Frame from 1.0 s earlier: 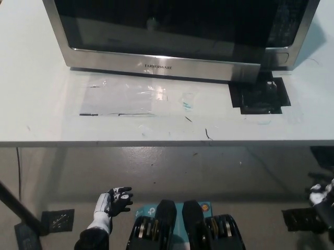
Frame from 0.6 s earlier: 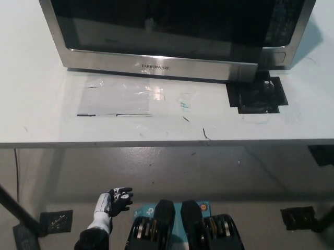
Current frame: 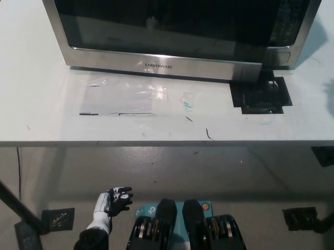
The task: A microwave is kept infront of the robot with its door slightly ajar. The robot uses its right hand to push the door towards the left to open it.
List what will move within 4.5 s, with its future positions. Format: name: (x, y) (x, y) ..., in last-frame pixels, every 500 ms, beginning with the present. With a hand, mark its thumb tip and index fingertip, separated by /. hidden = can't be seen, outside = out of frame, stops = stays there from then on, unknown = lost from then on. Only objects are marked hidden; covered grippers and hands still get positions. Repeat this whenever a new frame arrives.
microwave door with steel frame: (162, 34) (162, 34) (159, 36) (151, 40) (143, 61) (87, 99) (45, 95) (28, 98) (37, 116) (46, 115)
left robot hand: (132, 195)/(131, 189) (133, 195)/(132, 189) (133, 195)/(133, 189) (133, 197)/(132, 190) (134, 197)/(133, 191) (134, 197)/(133, 191) (133, 196)/(133, 190) (133, 194)/(133, 188) (133, 190)/(133, 185) (133, 189)/(133, 183)
right robot hand: outside (301, 25)/(308, 7) (275, 36)/(284, 20) (264, 48)/(274, 33) (248, 102)/(252, 81) (198, 161)/(191, 142) (218, 172)/(211, 151) (264, 186)/(258, 165) (284, 201)/(282, 182) (282, 201)/(282, 183)

